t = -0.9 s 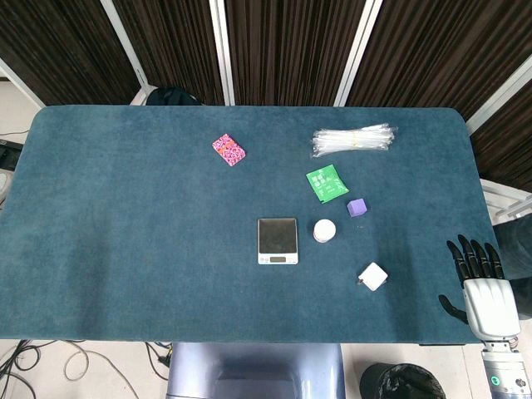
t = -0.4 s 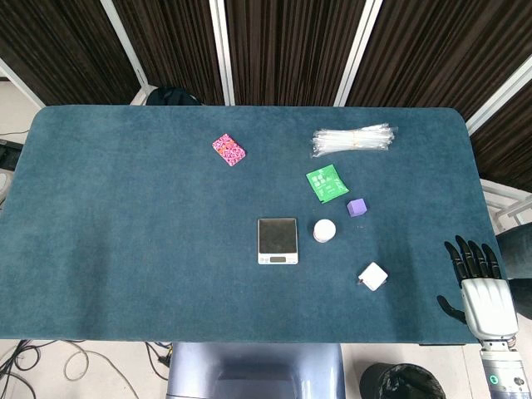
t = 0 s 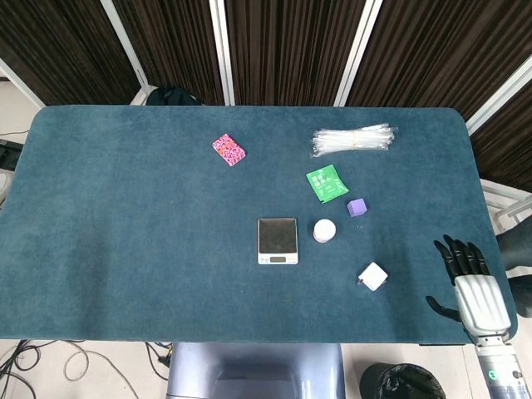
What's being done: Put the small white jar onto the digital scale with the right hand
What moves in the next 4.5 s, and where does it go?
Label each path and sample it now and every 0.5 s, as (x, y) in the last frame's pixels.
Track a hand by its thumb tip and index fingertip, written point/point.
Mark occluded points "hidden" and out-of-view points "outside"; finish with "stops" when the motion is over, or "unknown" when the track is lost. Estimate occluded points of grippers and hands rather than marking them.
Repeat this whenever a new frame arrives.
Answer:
small white jar: (324, 231) (324, 231) (324, 231) (324, 231) (324, 231) (324, 229) (298, 229) (280, 230) (274, 233) (274, 233)
right robot hand: (428, 298)/(436, 242) (381, 266)/(374, 210) (342, 250)/(328, 203) (333, 251)/(320, 212) (327, 247)/(316, 217) (323, 241)/(313, 212) (299, 241)/(287, 211) (284, 244)/(268, 211) (286, 248)/(263, 209) (298, 248)/(269, 198)

